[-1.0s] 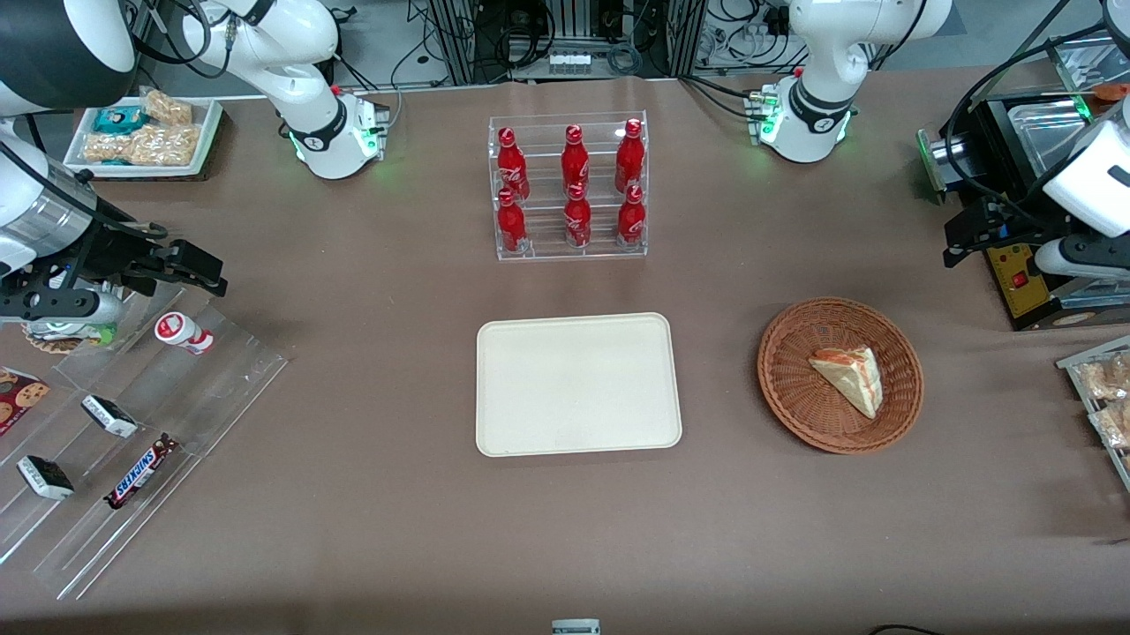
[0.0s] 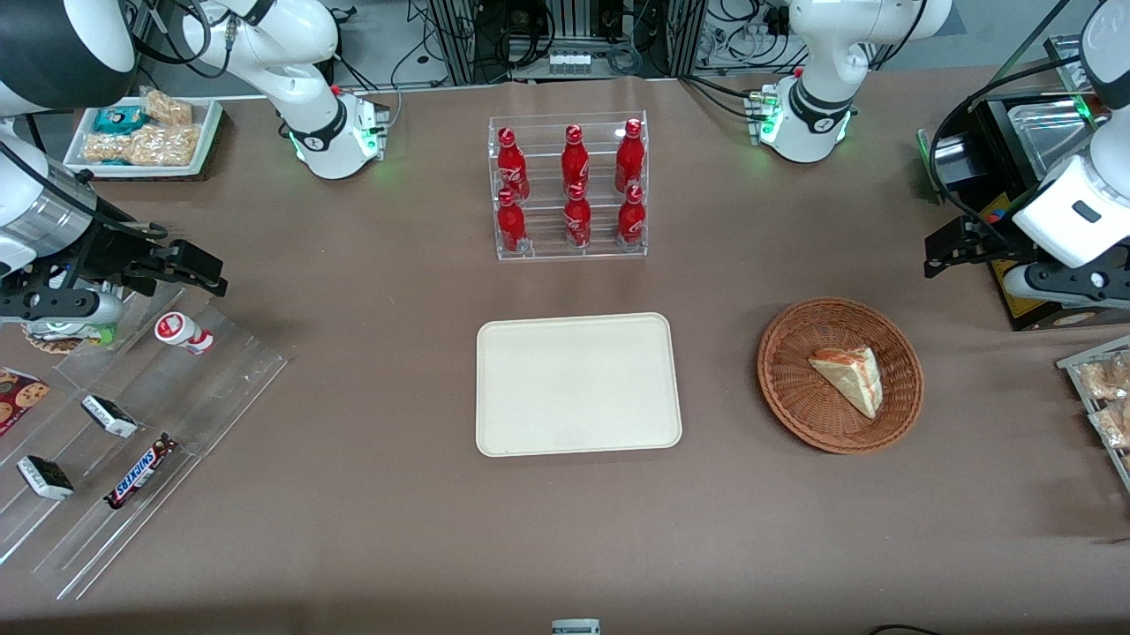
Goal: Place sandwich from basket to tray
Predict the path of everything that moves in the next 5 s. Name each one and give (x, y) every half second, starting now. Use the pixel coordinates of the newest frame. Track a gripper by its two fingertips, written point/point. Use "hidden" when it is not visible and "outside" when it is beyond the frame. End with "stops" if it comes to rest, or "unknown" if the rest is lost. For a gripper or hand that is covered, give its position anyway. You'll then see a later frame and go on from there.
triangular sandwich: (851, 377) (851, 377) (851, 377) (851, 377) (846, 379) (790, 390) (641, 403) (603, 396) (576, 392) stops
right gripper: (927, 273)/(929, 245) (904, 312)/(910, 287) (881, 351)/(892, 329) (860, 385)/(874, 365) (847, 385)/(862, 368) (789, 390)/(806, 377) (632, 400)/(653, 403) (592, 394)/(615, 395) (573, 386)/(602, 384) (684, 373)/(715, 372) (835, 372)/(862, 366)

